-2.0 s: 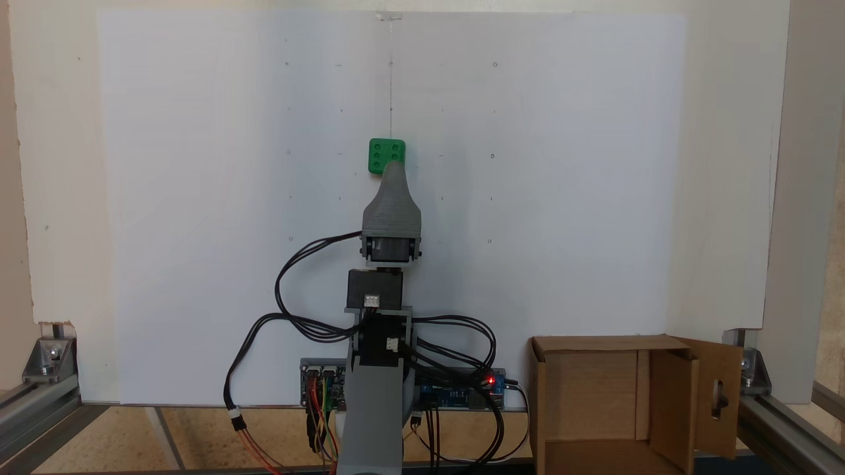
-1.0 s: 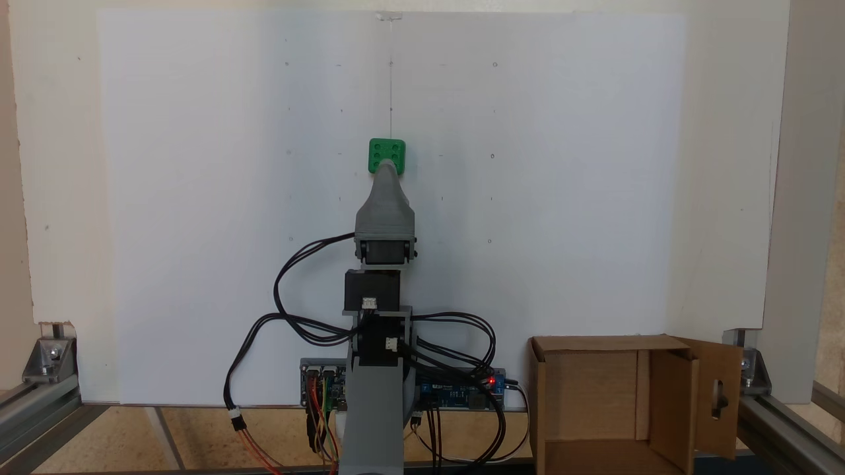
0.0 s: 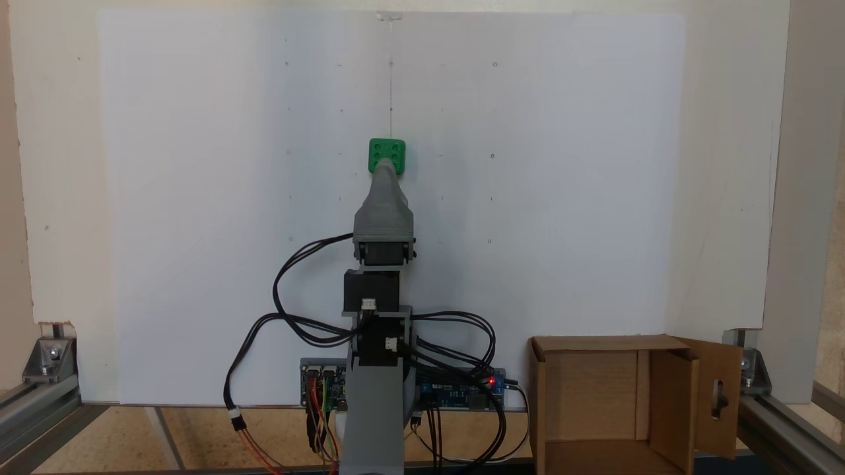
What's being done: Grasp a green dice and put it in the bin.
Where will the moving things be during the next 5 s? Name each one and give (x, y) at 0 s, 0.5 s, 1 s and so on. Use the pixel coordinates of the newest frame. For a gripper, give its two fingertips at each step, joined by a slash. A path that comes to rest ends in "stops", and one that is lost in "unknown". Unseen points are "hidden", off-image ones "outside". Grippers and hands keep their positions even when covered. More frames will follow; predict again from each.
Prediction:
gripper: (382, 169)/(382, 171) (380, 158)/(380, 164) (380, 115)/(379, 148) (380, 149)/(378, 198) (383, 118)/(380, 173) (384, 119)/(381, 172) (373, 124)/(371, 177) (375, 130)/(372, 181) (376, 127)/(373, 178) (378, 122)/(375, 172) (385, 116)/(380, 166)

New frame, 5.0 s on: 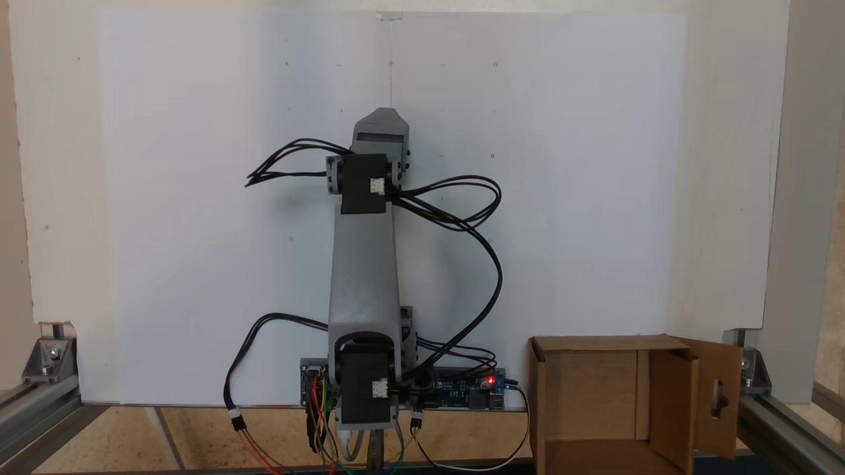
gripper: (385, 116)/(380, 166) (391, 116)/(385, 165) (391, 116)/(385, 164) (392, 119)/(386, 162) (393, 140)/(389, 164) (387, 152)/(383, 182) (537, 234)/(515, 255) (638, 413)/(609, 413) (673, 424)/(632, 423) (712, 296)/(644, 303) (425, 105)/(411, 153)

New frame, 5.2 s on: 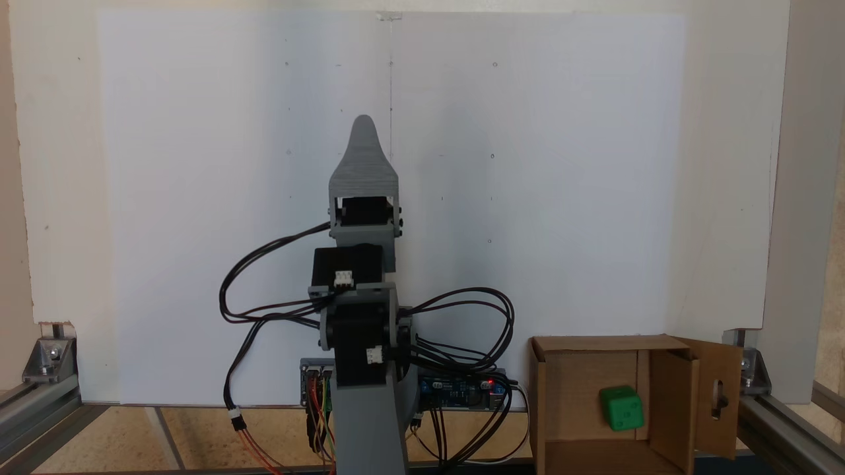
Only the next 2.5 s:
gripper: (357, 103)/(360, 152) (389, 114)/(385, 148) (394, 125)/(390, 139) (390, 172)/(387, 162) (387, 199)/(386, 178) (386, 199)/(385, 178)

